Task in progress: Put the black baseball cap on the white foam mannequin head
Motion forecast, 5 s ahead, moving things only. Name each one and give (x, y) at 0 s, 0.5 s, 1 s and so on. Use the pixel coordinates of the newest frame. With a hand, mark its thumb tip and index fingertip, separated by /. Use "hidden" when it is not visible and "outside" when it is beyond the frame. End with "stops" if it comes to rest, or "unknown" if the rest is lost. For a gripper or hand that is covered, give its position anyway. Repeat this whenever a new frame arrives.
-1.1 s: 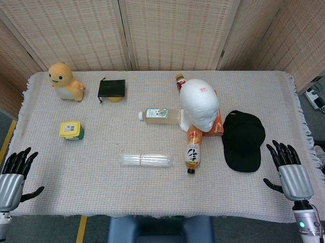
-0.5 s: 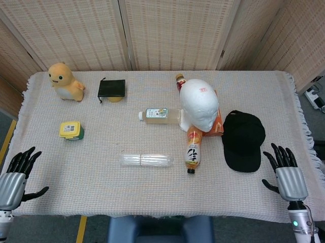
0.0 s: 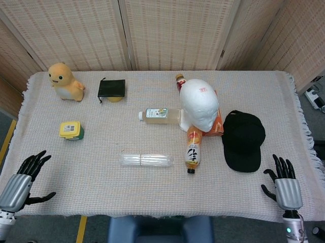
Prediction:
black baseball cap: (243, 140) (243, 140) (244, 140) (244, 139) (245, 135) (244, 134) (244, 131) (244, 128) (248, 126) (251, 115) (247, 93)
left robot hand: (55, 193)/(51, 156) (54, 192)/(48, 155) (49, 189)/(42, 151) (45, 184)/(34, 148) (45, 183)/(34, 147) (44, 182)/(32, 147) (44, 181)/(32, 146) (43, 180)/(30, 145) stops
right robot hand: (262, 185)/(264, 172) (251, 179)/(257, 169) (245, 172)/(254, 158) (243, 169)/(252, 152) (244, 164)/(252, 148) (243, 163)/(248, 147) (244, 158)/(248, 145) (247, 155)/(252, 143) (255, 151)/(266, 131) (260, 136)/(270, 125) (255, 113)/(266, 105)

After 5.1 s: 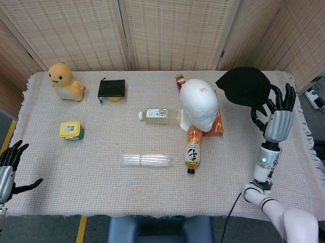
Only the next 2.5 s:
black baseball cap: (245, 88) (204, 88) (200, 99) (201, 107) stops
left robot hand: (43, 179)/(28, 144) (39, 178)/(23, 143) (37, 177)/(20, 143) (37, 178)/(21, 143) (40, 180)/(25, 144) (43, 183)/(31, 147)
right robot hand: (253, 108)/(265, 100) (205, 106)/(214, 98) (199, 123)/(206, 112) (205, 135)/(208, 120) (229, 148)/(228, 122) (270, 173)/(268, 143)

